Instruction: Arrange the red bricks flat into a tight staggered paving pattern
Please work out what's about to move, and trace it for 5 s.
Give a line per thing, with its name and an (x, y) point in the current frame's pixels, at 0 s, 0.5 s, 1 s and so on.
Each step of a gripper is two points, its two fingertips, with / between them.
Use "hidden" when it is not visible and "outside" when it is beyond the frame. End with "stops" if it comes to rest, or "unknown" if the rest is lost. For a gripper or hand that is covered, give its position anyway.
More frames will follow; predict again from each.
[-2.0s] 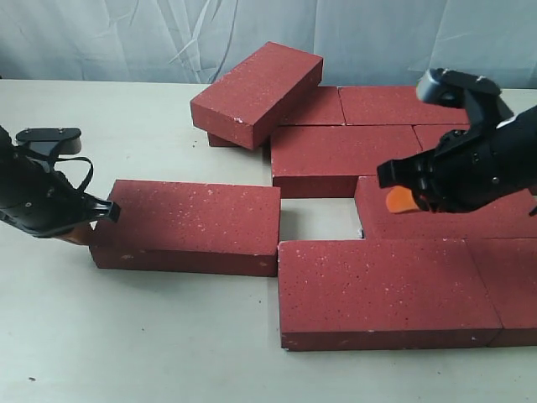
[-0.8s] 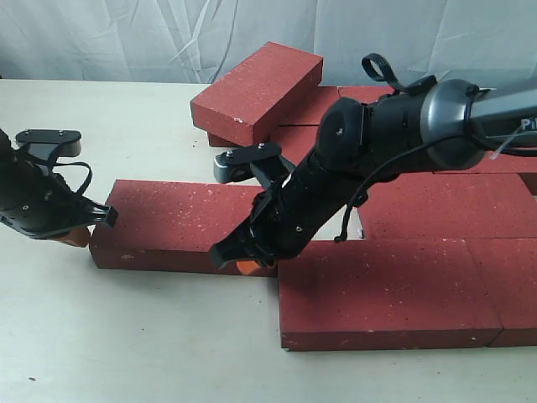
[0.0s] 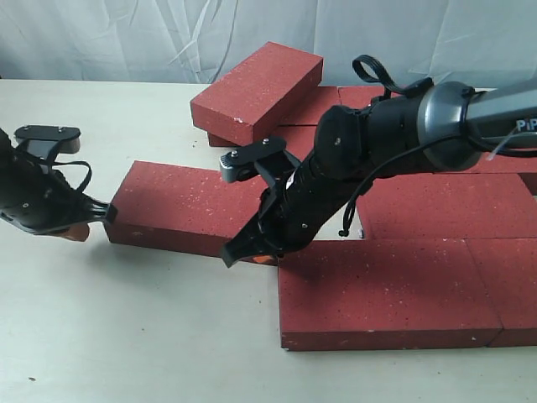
red brick: (200, 212) (200, 212) (198, 213) (197, 214) (196, 216) (192, 218) (190, 218) (190, 218) (190, 218) (197, 218) (203, 218)
robot's left gripper: (86, 236)/(87, 236) (95, 226)/(95, 226) (109, 216)/(109, 216) (111, 234)/(111, 234) (110, 238)/(110, 238) (107, 243)/(107, 243) (81, 246)/(81, 246) (87, 239)/(88, 239) (91, 238)/(92, 238) (102, 237)/(102, 236) (107, 237)/(107, 237)
robot's right gripper: (255, 259)/(255, 259) (256, 260)/(256, 260) (252, 262)/(252, 262) (270, 252)/(270, 252) (273, 245)/(273, 245) (290, 220)/(290, 220) (287, 219)/(287, 219) (274, 224)/(274, 224) (256, 252)/(256, 252) (258, 251)/(258, 251) (277, 222)/(277, 222)

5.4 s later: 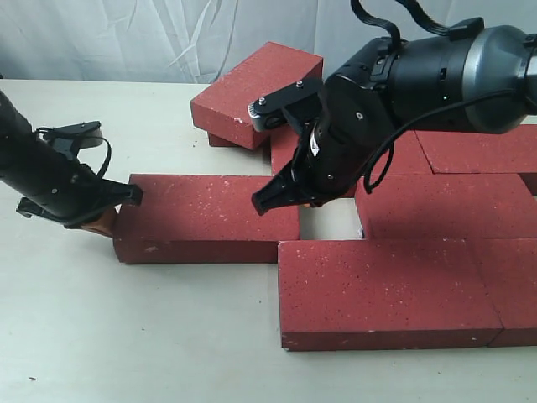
red brick: (208, 218) (227, 219) (236, 219) (246, 218) (261, 218) (276, 218) stops
robot's left gripper: (123, 232)/(123, 232) (145, 235)/(146, 234) (143, 231)/(143, 231) (170, 224)/(171, 224) (195, 223)/(195, 223) (161, 224)/(161, 224) (145, 195)/(145, 195) (128, 141)/(128, 141) (71, 84)/(72, 84) (75, 79)/(75, 79) (75, 76)/(75, 76)
robot's right gripper: (306, 201)/(306, 201) (309, 199)/(309, 199) (308, 200)/(308, 200) (307, 200)/(307, 200) (307, 200)/(307, 200) (308, 201)/(308, 201) (309, 201)/(309, 201) (318, 197)/(318, 197) (356, 178)/(356, 178) (355, 176)/(355, 176) (298, 105)/(298, 105)

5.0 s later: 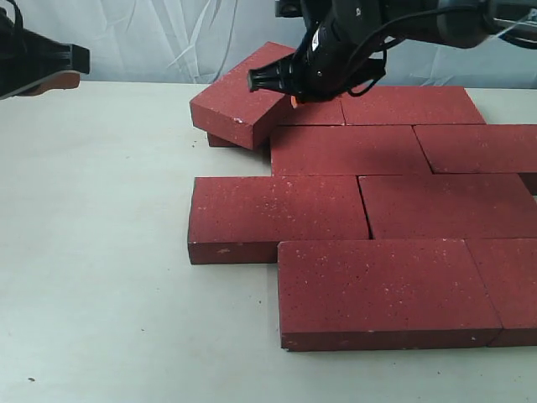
red brick: (258, 94) (257, 95) (245, 95) (231, 95) (219, 94) (218, 93) (218, 92) (218, 91) (203, 93) (147, 115) (116, 180)
robot's left gripper: (75, 76)/(75, 76) (77, 73)/(77, 73) (76, 73)/(77, 73) (76, 73)/(77, 73) (76, 73)/(77, 73) (76, 71)/(76, 71) (91, 61)/(91, 61) (142, 51)/(142, 50) (164, 55)/(164, 55) (60, 56)/(61, 56) (31, 57)/(31, 57)
robot's right gripper: (298, 105)/(298, 105) (258, 88)/(258, 88) (215, 173)/(215, 173) (203, 115)/(203, 115) (231, 59)/(231, 59) (298, 35)/(298, 35) (283, 61)/(283, 61) (267, 51)/(267, 51) (254, 50)/(254, 50) (183, 92)/(183, 92) (203, 159)/(203, 159)

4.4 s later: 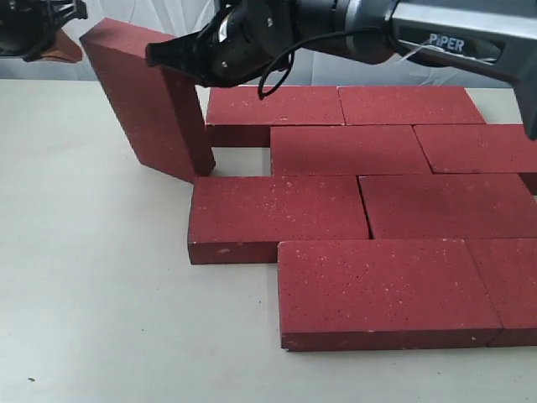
red brick: (153, 102) (123, 167) (92, 232) (92, 232) (92, 232) (92, 232) (92, 204) (94, 183) (94, 183) (94, 183) (99, 188)
robot's left gripper: (80, 56)/(80, 55) (35, 46)/(35, 46) (43, 107)/(43, 107) (28, 197)/(29, 197) (41, 191)/(42, 191) (71, 215)/(72, 215) (85, 190)/(86, 190) (88, 157)/(88, 157) (108, 119)/(109, 119) (147, 138)/(147, 138) (161, 149)/(161, 149)
robot's right gripper: (196, 79)/(196, 79) (197, 152)/(197, 152) (231, 176)/(231, 176) (327, 192)/(327, 192) (389, 177)/(389, 177) (367, 166)/(367, 166) (365, 163)/(365, 163) (365, 162)/(365, 162) (355, 157)/(355, 157) (345, 154)/(345, 154) (333, 151)/(333, 151)

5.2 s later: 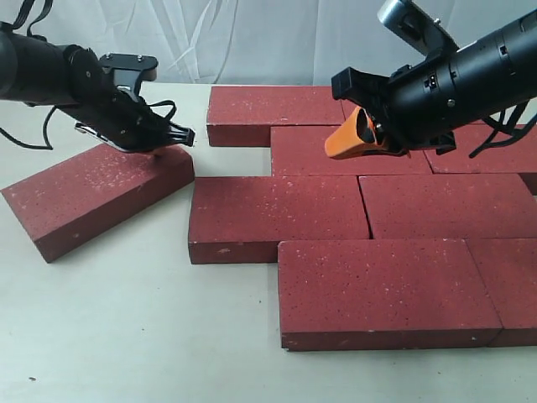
red brick: (101, 190) (117, 192) (117, 192) (117, 190) (116, 187) (117, 181) (121, 171) (125, 161) stops
robot's left gripper: (166, 155)/(167, 155) (191, 164)/(191, 164) (135, 187)/(135, 187) (87, 257)/(87, 257) (56, 249)/(56, 250) (46, 227)/(46, 227) (53, 208)/(54, 208) (63, 199)/(63, 199) (59, 173)/(59, 173) (126, 121)/(127, 122) (190, 140)/(190, 140)

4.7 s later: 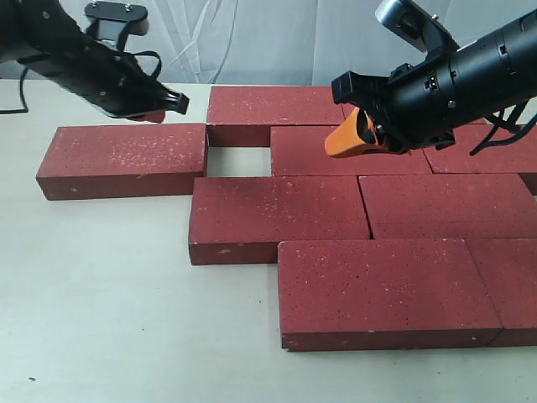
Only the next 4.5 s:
robot's left gripper: (164, 118)/(165, 118) (192, 150)/(192, 150) (193, 154)/(194, 154) (187, 148)/(187, 148) (112, 131)/(113, 131) (26, 139)/(26, 139) (16, 142)/(17, 142) (23, 147)/(24, 147) (24, 146)/(24, 146) (48, 167)/(48, 167)

